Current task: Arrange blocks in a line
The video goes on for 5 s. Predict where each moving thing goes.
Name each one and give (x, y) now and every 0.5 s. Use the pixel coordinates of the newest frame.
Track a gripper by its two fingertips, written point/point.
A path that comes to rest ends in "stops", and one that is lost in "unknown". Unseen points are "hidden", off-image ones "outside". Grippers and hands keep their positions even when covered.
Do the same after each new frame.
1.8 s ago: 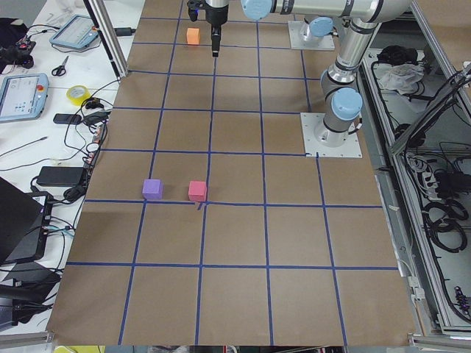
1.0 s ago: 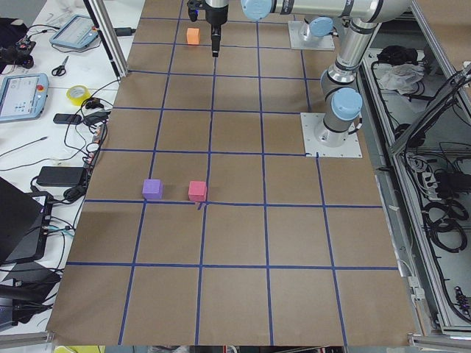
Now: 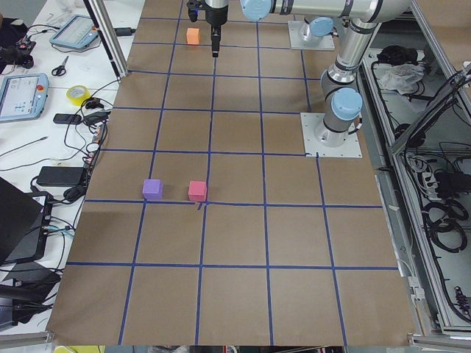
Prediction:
orange block: (193, 36) (193, 36) (193, 36) (193, 36) (192, 37) (187, 40) (190, 49) (194, 61) (199, 72) stops
left gripper: (194, 21)/(193, 16) (193, 21)/(192, 16) (192, 26)/(192, 20) (191, 33)/(192, 26) (189, 39)/(191, 31) (184, 42)/(186, 35) (187, 52)/(189, 45) (192, 63)/(193, 57) (196, 75)/(198, 68) (197, 67)/(198, 59) (197, 48)/(197, 41)
right gripper: (215, 57)/(216, 49) (215, 57)/(216, 49) (215, 57)/(216, 49) (215, 57)/(216, 49) (215, 57)/(216, 49) (215, 57)/(216, 49) (212, 63)/(213, 55) (208, 70)/(209, 62) (205, 77)/(205, 69) (200, 88)/(200, 80) (195, 96)/(196, 88)

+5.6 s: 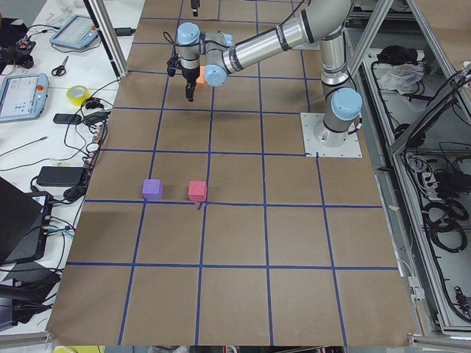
orange block: (200, 74) (200, 75) (199, 75) (193, 80) (183, 90) (175, 115) (168, 151) (169, 173) (173, 184) (176, 188) (176, 190)
right gripper: (190, 101)/(191, 93) (193, 92)/(194, 84) (195, 83)/(197, 75) (191, 85)/(193, 76) (181, 95)/(183, 86) (172, 122)/(174, 112) (164, 159)/(166, 147) (163, 181)/(166, 169) (167, 192)/(170, 179) (170, 197)/(173, 184) (170, 198)/(173, 185)

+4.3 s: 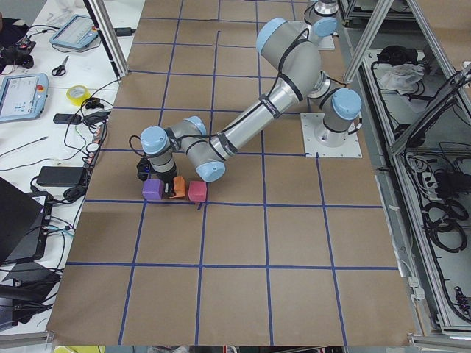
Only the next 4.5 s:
right gripper: (170, 196)/(173, 183) (170, 198)/(173, 184) (170, 199)/(173, 185) (171, 199)/(174, 185) (169, 202)/(173, 183) (167, 199)/(171, 181) (165, 195)/(169, 178) (175, 167)/(178, 152) (189, 128)/(191, 116) (203, 89)/(205, 79)

